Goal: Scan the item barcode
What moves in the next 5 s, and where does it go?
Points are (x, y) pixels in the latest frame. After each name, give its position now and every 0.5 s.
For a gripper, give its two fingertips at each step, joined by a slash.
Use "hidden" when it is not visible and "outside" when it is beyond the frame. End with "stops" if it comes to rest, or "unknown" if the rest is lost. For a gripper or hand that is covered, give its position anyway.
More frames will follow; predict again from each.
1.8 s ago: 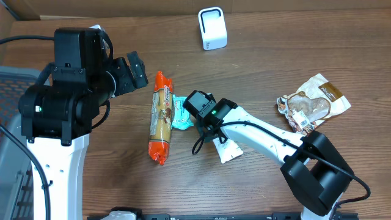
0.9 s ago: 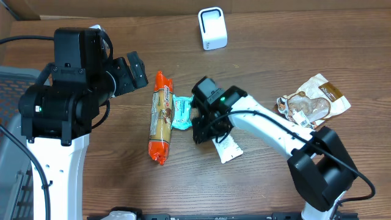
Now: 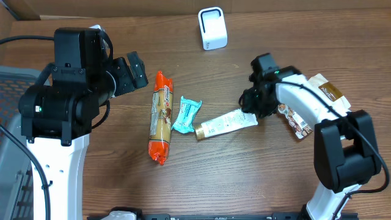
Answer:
white tube with gold cap: (227, 123) (227, 123) (227, 123) (227, 123) (227, 123) (227, 130) (226, 130) (225, 128) (233, 111) (230, 110) (223, 114)
robot's right gripper: (242, 109)/(253, 111) (212, 104)/(226, 106) (194, 113)/(208, 112) (218, 101)/(237, 95) (223, 114)/(238, 101) (229, 135)/(247, 127) (227, 134)/(236, 128) (227, 130)/(228, 130) (224, 118)/(236, 119) (224, 115)/(234, 115) (219, 120)/(221, 120)

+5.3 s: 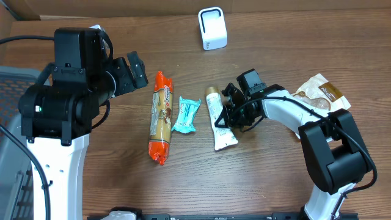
white tube with gold cap: (221, 119) (219, 108) (213, 87) (226, 92) (234, 92) (236, 87) (235, 53) (226, 22) (227, 16) (227, 18) (227, 20)
robot's right gripper: (217, 125)/(219, 125) (216, 114)/(218, 114) (210, 95)/(212, 94) (231, 98)/(232, 98) (232, 101)/(233, 101) (234, 95)/(235, 94) (236, 60)/(238, 59) (233, 18)/(235, 16) (235, 12)/(236, 10) (231, 22)/(232, 20) (234, 23)/(235, 21)

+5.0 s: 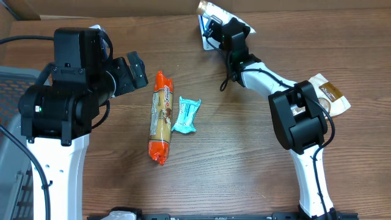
white tube with gold cap: (227, 20) (226, 20) (239, 15) (305, 44) (320, 89) (320, 106) (323, 111) (325, 117) (327, 120) stops
beige and brown snack pouch: (313, 105) (313, 105) (313, 105) (313, 105) (313, 105) (313, 105) (310, 103) (308, 100) stops
robot's right gripper: (234, 23)/(235, 21) (232, 25)/(234, 24) (237, 25)/(240, 24) (303, 56)/(305, 57) (315, 92)/(317, 93) (314, 110)/(315, 111) (313, 104)/(325, 113) (300, 85)/(316, 94) (233, 90)/(249, 93) (200, 113)/(216, 114) (192, 114)/(204, 115)

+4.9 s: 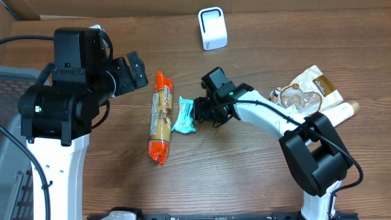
small teal packet: (186, 115) (186, 115) (187, 116) (191, 117) (195, 118) (199, 119) (208, 118) (228, 104) (240, 96) (243, 98) (248, 98)
robot's right gripper: (191, 115)/(205, 117) (192, 113)/(200, 115) (194, 117)/(194, 117) (205, 114)/(205, 114) (200, 113)/(214, 109) (202, 121)/(213, 118) (203, 122)/(204, 121) (237, 99)/(238, 99) (229, 110)/(235, 104) (205, 133)/(218, 121) (226, 116)/(239, 104)

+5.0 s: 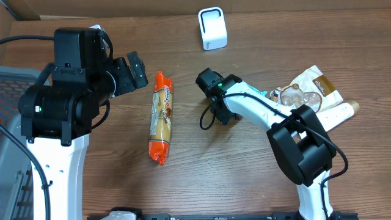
small teal packet: (248, 98) (246, 96) (246, 96) (246, 96) (247, 97) (227, 103) (193, 107) (196, 112) (199, 117) (193, 128) (196, 134)
robot's right gripper: (226, 116)/(239, 104) (237, 99)/(249, 88) (239, 102)/(249, 93) (238, 103)/(249, 93) (244, 102)/(249, 98) (227, 114)/(227, 114) (195, 119)/(196, 119) (208, 122)/(210, 122) (220, 119)/(220, 119) (189, 129)/(189, 129) (199, 130)/(206, 129)

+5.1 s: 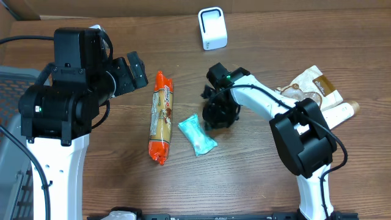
small teal packet: (197, 134) (199, 135) (200, 135) (206, 133) stops
robot's right gripper: (208, 129)/(215, 128) (215, 115)/(215, 115) (197, 132)/(197, 132) (199, 125)/(204, 124) (210, 98)/(216, 97) (219, 92)/(233, 91) (218, 92)/(233, 91) (218, 91)/(233, 90) (219, 96)/(235, 95) (219, 99)/(235, 98) (209, 115)/(226, 112)

